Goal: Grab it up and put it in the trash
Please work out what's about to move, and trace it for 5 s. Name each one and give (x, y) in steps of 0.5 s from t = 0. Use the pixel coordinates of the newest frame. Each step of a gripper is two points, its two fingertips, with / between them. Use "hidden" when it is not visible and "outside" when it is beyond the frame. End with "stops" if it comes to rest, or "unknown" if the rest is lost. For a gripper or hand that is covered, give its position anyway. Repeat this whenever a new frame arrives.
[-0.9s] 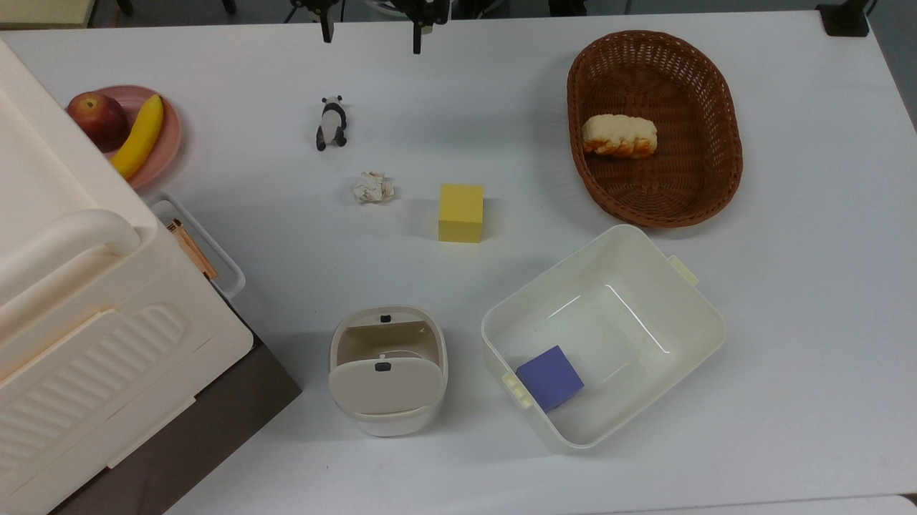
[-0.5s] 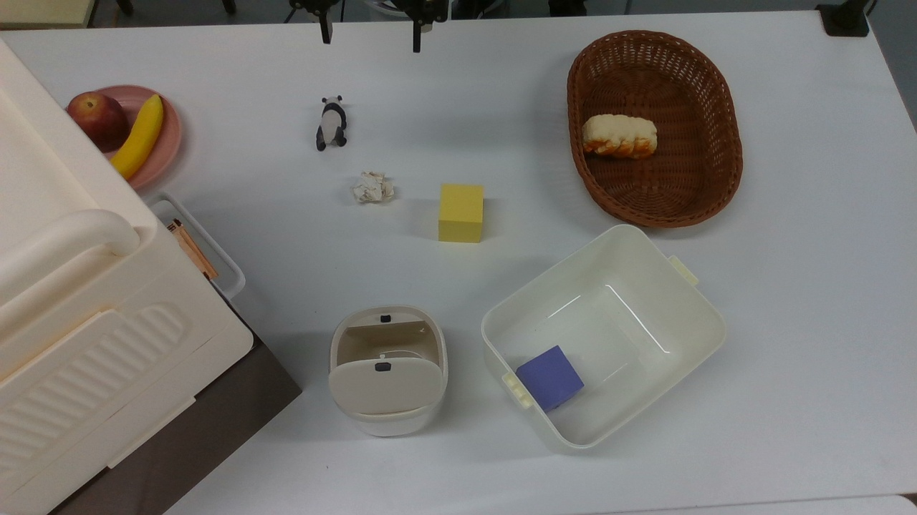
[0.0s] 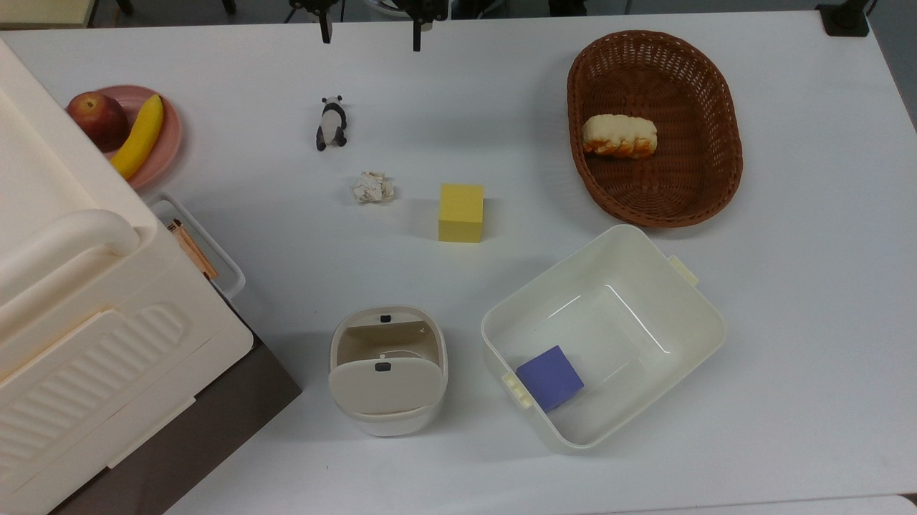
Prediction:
crumpled white paper: (372, 187) (372, 187) (372, 187) (372, 187) (372, 187) (372, 187) (372, 188) (366, 190) (356, 210) (365, 254) (382, 295)
gripper: (331, 39)/(413, 46) (338, 61)/(417, 67) (318, 67)/(392, 76) (317, 105)/(387, 113) (328, 160)/(391, 168) (336, 180)/(395, 187) (340, 185)/(395, 191) (362, 196)/(373, 197) (354, 217)/(363, 218) (357, 252)/(367, 253) (386, 311)/(396, 311)

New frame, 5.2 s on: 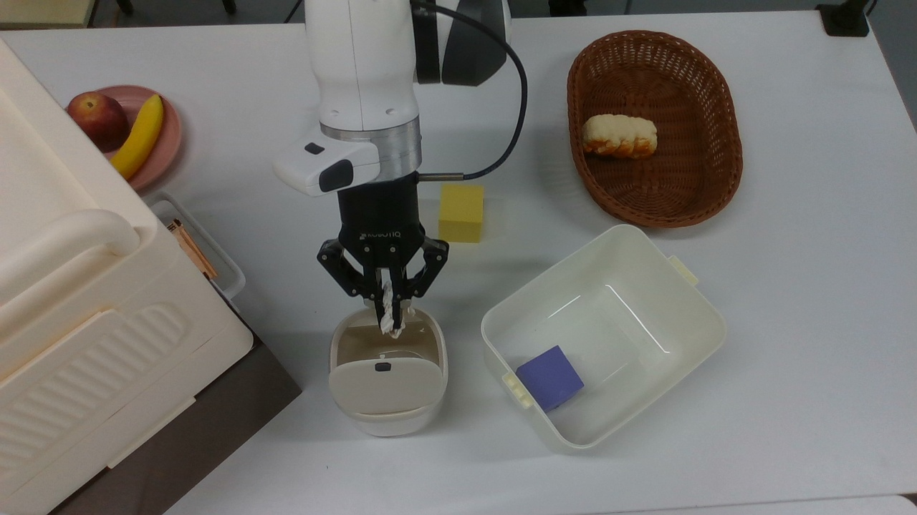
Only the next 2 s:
gripper: (386, 322)/(397, 323) (379, 342)/(396, 342) (342, 334)/(420, 334) (331, 261)/(417, 264) (340, 96)/(423, 102)

